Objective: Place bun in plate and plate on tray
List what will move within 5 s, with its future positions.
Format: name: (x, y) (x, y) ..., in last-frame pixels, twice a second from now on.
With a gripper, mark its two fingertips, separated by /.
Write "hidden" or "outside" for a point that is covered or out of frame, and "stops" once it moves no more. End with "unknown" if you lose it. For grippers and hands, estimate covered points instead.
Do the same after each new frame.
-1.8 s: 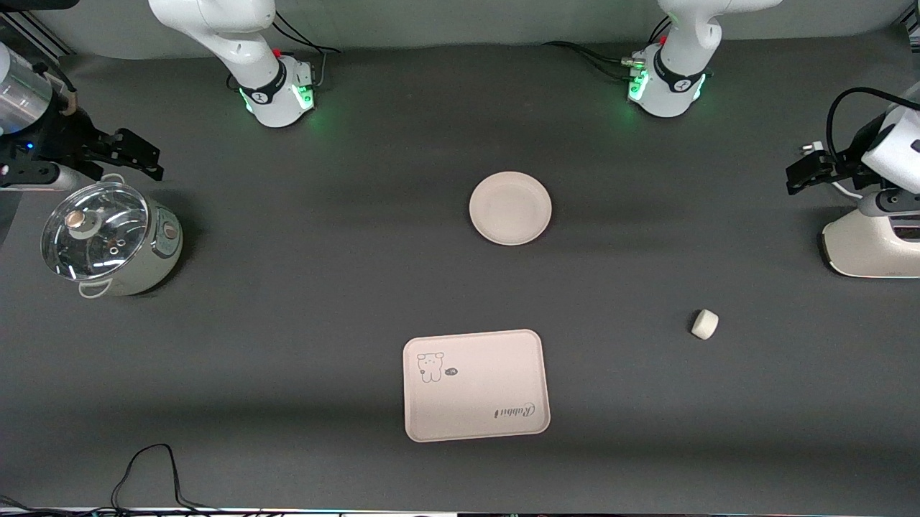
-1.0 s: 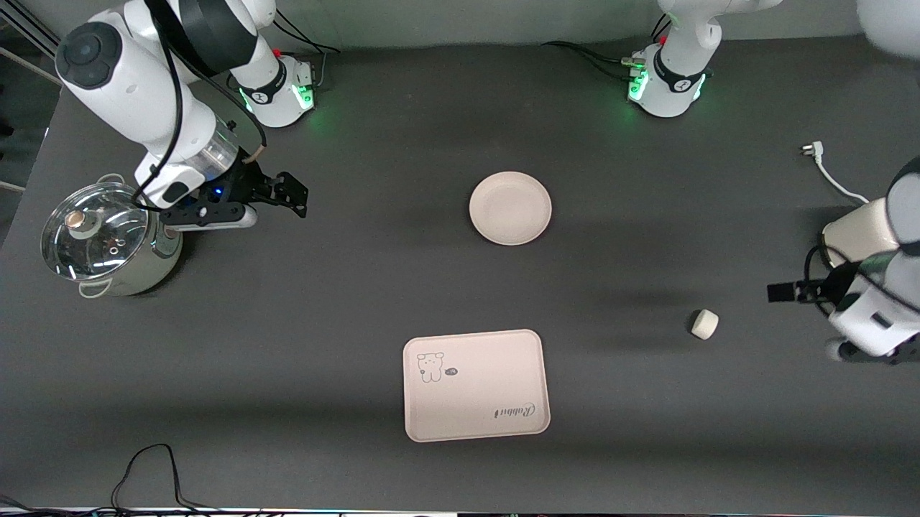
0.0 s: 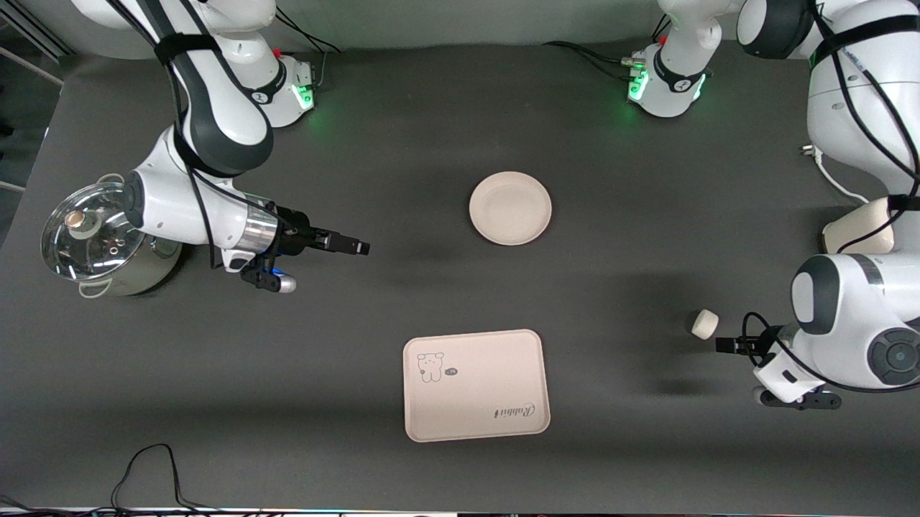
small white bun: (704, 325) (704, 325) (704, 325) (704, 325) (704, 325) (715, 322) (732, 318) (720, 248) hidden hidden hidden
robot's left gripper: (722, 344)/(767, 345) (706, 354)/(748, 356) (690, 353)/(730, 356) (689, 337)/(729, 339) (687, 321)/(724, 323) (699, 321)/(712, 322) (724, 306)/(739, 306) (768, 232)/(788, 233) (632, 187)/(651, 186) (519, 204)/(536, 201) (512, 207)/(526, 205)
robot's right gripper: (338, 243)/(367, 250) (353, 250)/(379, 253) (377, 254)/(400, 255) (386, 243)/(408, 244) (388, 243)/(411, 243) (389, 248)/(411, 249) (397, 245)/(419, 244) (406, 241)/(429, 239) (410, 238)/(434, 234) (408, 240)/(432, 237) (407, 246)/(430, 244)

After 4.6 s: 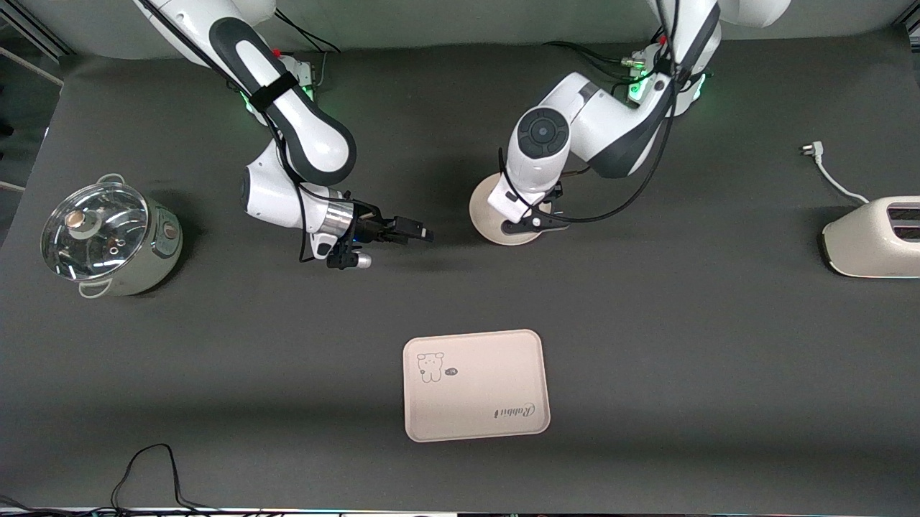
small white bun: hidden hidden hidden (517, 210) (517, 210) (517, 210) (519, 210) (525, 223) (528, 263) (496, 329) (482, 367)
round cream plate: (510, 208) (510, 208) (510, 208) (510, 208) (510, 208) (510, 208) (512, 208) (516, 217) (518, 256) (487, 321) (475, 359)
robot's left gripper: (514, 207)/(529, 205) (509, 205)/(524, 203) (502, 205)/(529, 201) (513, 220)/(552, 210) (639, 258)/(686, 247) (804, 225)/(865, 216) (797, 217)/(858, 208) stops
robot's right gripper: (408, 241)/(431, 238) (409, 246)/(432, 244) (414, 247)/(437, 245) (416, 247)/(440, 246) (448, 218)/(475, 213) (457, 205)/(483, 200) (474, 208)/(479, 207) (478, 214)/(480, 213) (480, 252)/(481, 252) (443, 323)/(445, 323) (428, 363)/(430, 363)

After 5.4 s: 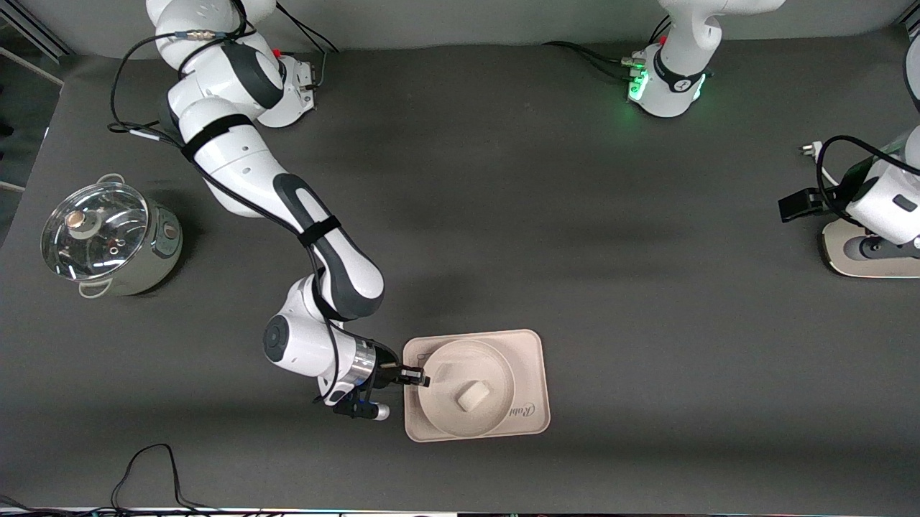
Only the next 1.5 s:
robot's right gripper: (425, 382)/(426, 382) (427, 381)/(443, 380) (327, 354)/(368, 351) (190, 251)/(238, 249)

